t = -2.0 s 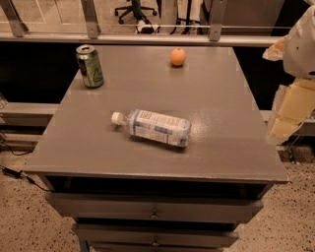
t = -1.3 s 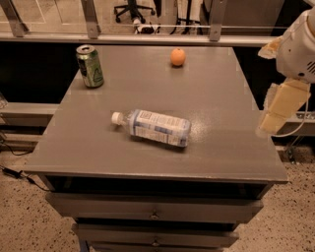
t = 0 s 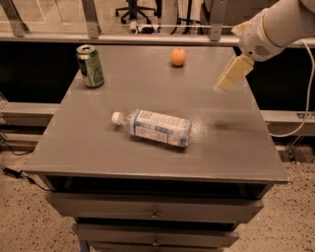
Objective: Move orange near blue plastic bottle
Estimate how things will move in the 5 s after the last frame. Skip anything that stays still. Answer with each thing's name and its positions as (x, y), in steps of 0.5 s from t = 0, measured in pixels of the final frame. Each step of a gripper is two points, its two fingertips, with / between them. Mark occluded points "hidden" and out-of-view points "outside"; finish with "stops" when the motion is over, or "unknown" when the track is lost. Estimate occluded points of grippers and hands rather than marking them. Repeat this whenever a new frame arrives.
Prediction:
robot gripper: (217, 90)/(232, 31) (214, 87)/(236, 32) (210, 79)/(245, 35) (205, 71)/(239, 36) (199, 66)/(231, 36) (187, 65)/(218, 37) (177, 62)/(207, 38) (168, 66)/(197, 44) (164, 66)/(187, 48) (165, 65)/(179, 51) (170, 64)/(179, 53)

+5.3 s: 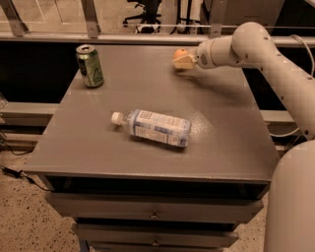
orange: (181, 57) (182, 54) (178, 51) (176, 56) (176, 70) (185, 86) (197, 98) (208, 105) (209, 114) (205, 123) (204, 127)
robot gripper: (174, 63)/(179, 54) (174, 61)/(179, 51) (170, 59)/(176, 49) (169, 64)/(174, 54) (170, 79)/(172, 67) (181, 96)/(182, 81) (195, 109)/(193, 91) (207, 115)/(203, 97) (209, 125)/(203, 105) (205, 134)/(199, 114) (205, 139)/(198, 119)

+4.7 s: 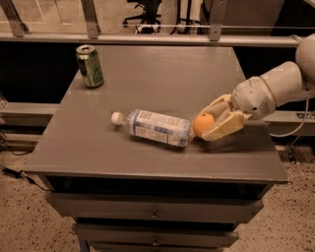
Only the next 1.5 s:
robot gripper: (204, 137)/(198, 117) (204, 139)/(198, 118) (213, 147)/(200, 111) (222, 156)/(202, 103)

